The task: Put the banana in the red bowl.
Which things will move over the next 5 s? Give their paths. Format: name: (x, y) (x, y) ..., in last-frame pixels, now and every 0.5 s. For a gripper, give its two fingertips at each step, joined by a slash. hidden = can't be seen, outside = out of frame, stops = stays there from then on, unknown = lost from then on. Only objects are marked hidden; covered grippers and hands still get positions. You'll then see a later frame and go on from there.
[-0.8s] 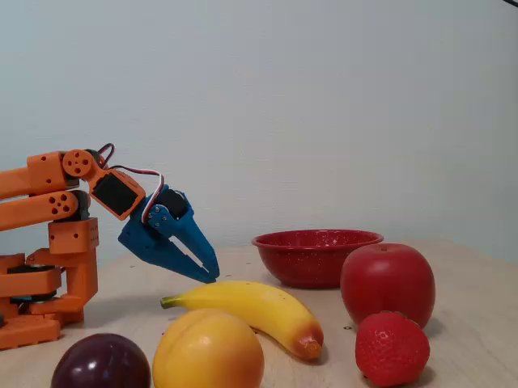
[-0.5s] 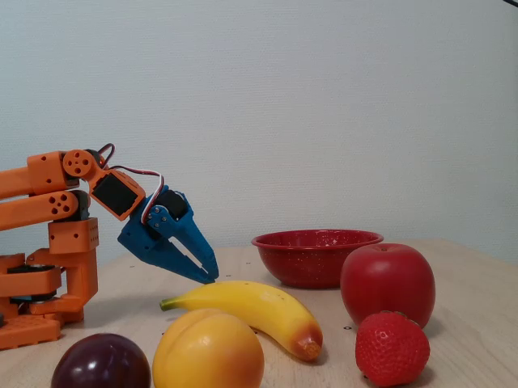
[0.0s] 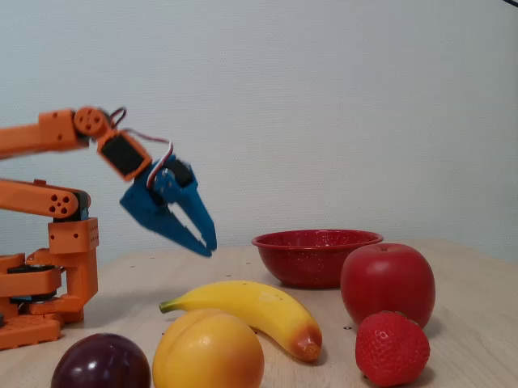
yellow banana: (256, 310) (256, 310) (256, 310) (256, 310) (256, 310) (257, 306) (246, 235) (255, 179) (279, 187) (313, 220) (333, 236)
blue robot gripper: (210, 256)/(215, 249) (212, 231)/(220, 225) (210, 236)/(243, 227) (213, 282)/(279, 269) (230, 317)/(291, 302) (243, 320)/(287, 302) (236, 251)/(280, 227) (252, 194)/(284, 167) (279, 201)/(301, 178) (289, 227)/(312, 211) (284, 203)/(303, 194)

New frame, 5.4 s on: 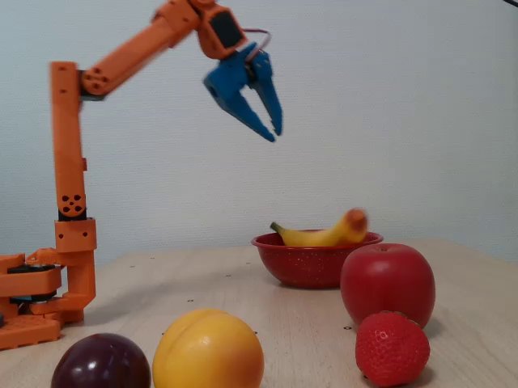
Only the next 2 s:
blue robot gripper: (274, 141)/(279, 135) (236, 208)/(241, 201) (213, 263)/(217, 255) (212, 285)/(216, 277) (212, 285)/(216, 277)

